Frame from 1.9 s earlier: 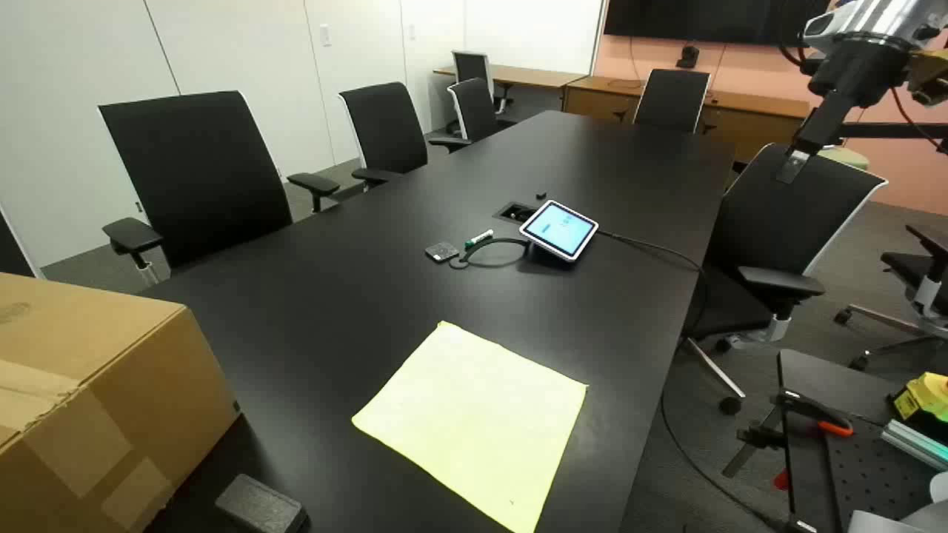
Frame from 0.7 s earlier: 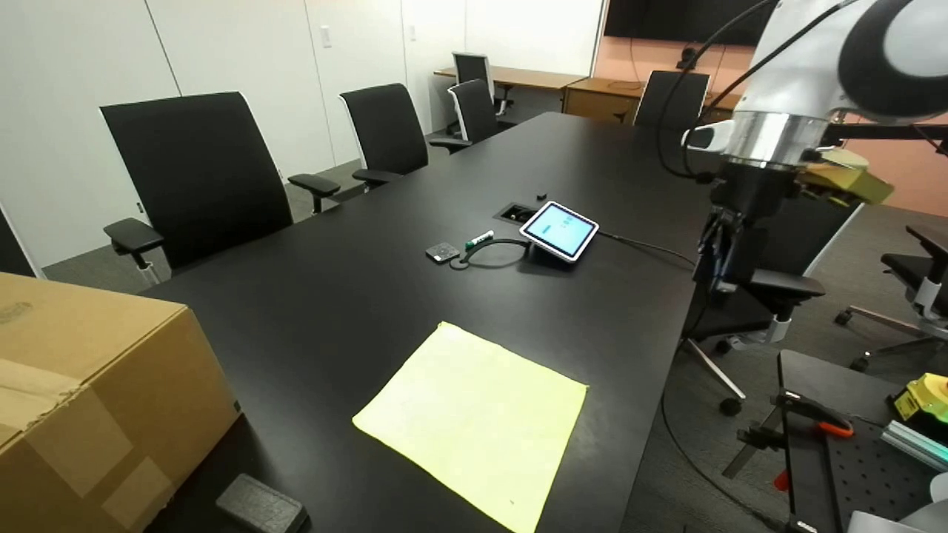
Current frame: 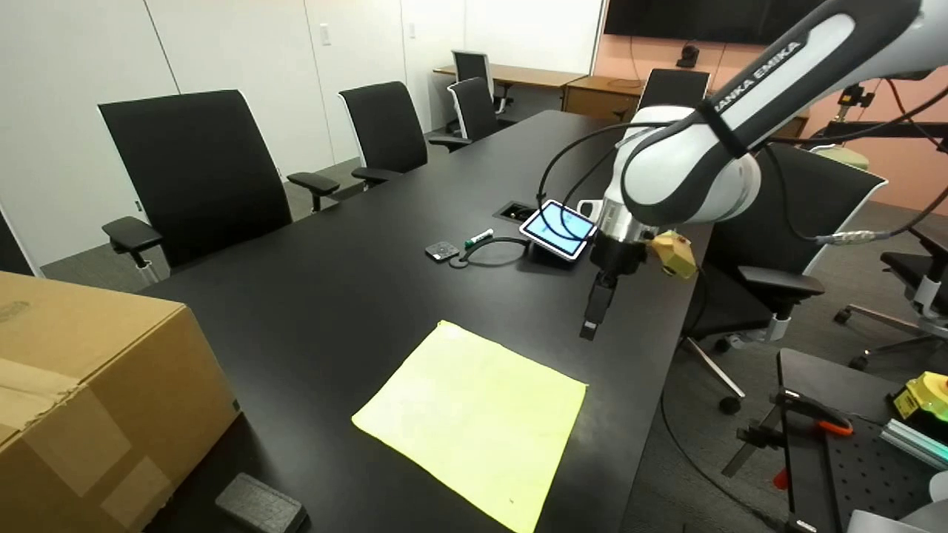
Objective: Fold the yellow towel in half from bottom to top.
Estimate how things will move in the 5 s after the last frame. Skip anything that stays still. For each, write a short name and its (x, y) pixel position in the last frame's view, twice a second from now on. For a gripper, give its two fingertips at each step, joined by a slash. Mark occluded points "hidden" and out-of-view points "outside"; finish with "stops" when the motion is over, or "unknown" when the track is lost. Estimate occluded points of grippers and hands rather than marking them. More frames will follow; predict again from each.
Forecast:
yellow towel: (478, 419) (478, 419) (478, 419) (478, 419) (478, 419) (478, 419) (481, 419) (492, 418) (501, 416) (500, 414) (492, 413)
gripper: (594, 314)/(588, 336) (588, 350)/(569, 368) (597, 369)/(566, 381) (599, 381)/(565, 390) (601, 391)/(565, 400) (601, 389)/(564, 397) (597, 390)/(570, 397) (589, 395)/(582, 397) (595, 395)/(590, 397) (592, 385)/(588, 387) (558, 361)/(554, 362)

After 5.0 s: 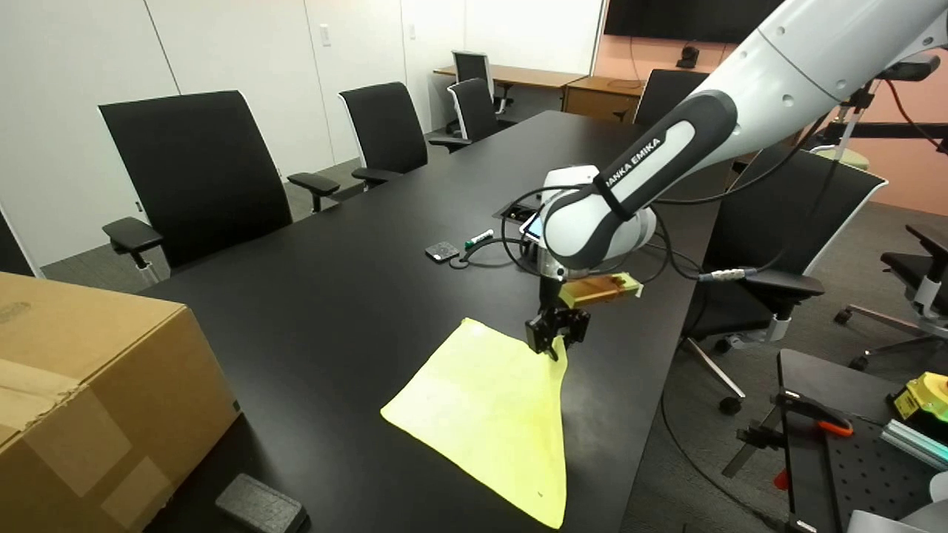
yellow towel: (492, 413) (481, 404) (467, 391) stops
gripper: (558, 361)/(554, 362) (532, 329)/(528, 331) (502, 316)/(498, 318) (487, 314)/(482, 317) (481, 304)/(459, 314) (470, 327)/(450, 346) (489, 367)/(485, 393) (501, 399)/(499, 436) (528, 408)/(524, 450) (524, 413)/(522, 457) (521, 400)/(518, 439)

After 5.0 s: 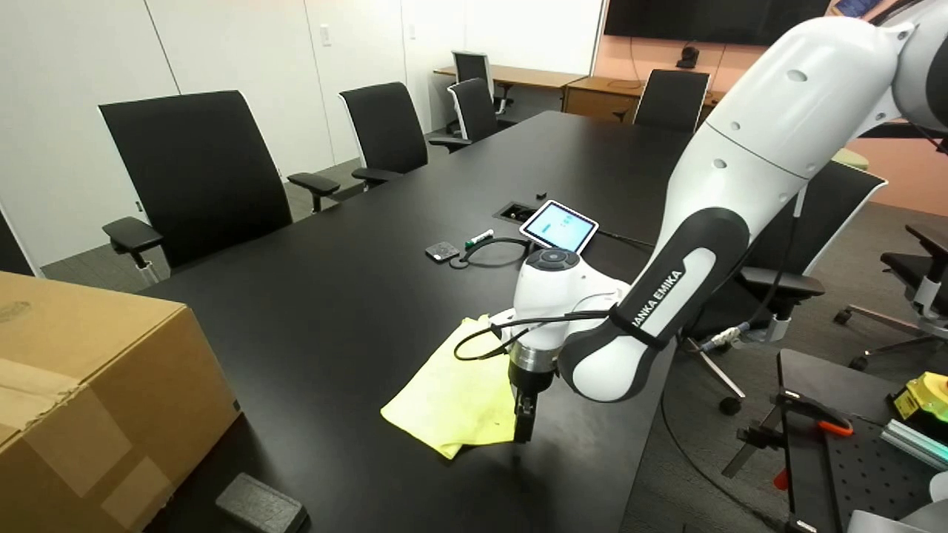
gripper: (521, 400)/(518, 439) (508, 399)/(505, 438) (506, 398)/(502, 435) (504, 411)/(502, 429) (511, 414)/(511, 417) (507, 403)/(507, 407) (475, 375)/(475, 379) (453, 381)/(454, 385) (430, 386)/(430, 391) (408, 367)/(412, 381) (401, 345)/(404, 379)

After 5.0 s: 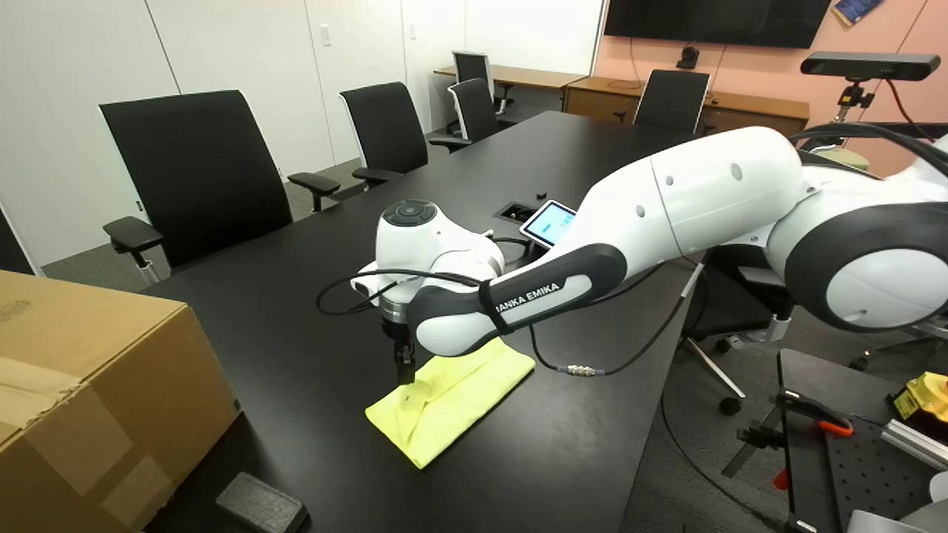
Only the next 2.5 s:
gripper: (401, 345)/(404, 379) (438, 285)/(435, 317) (485, 261)/(478, 285) (534, 249)/(525, 263) (606, 241)/(603, 249) (704, 216)/(719, 220)

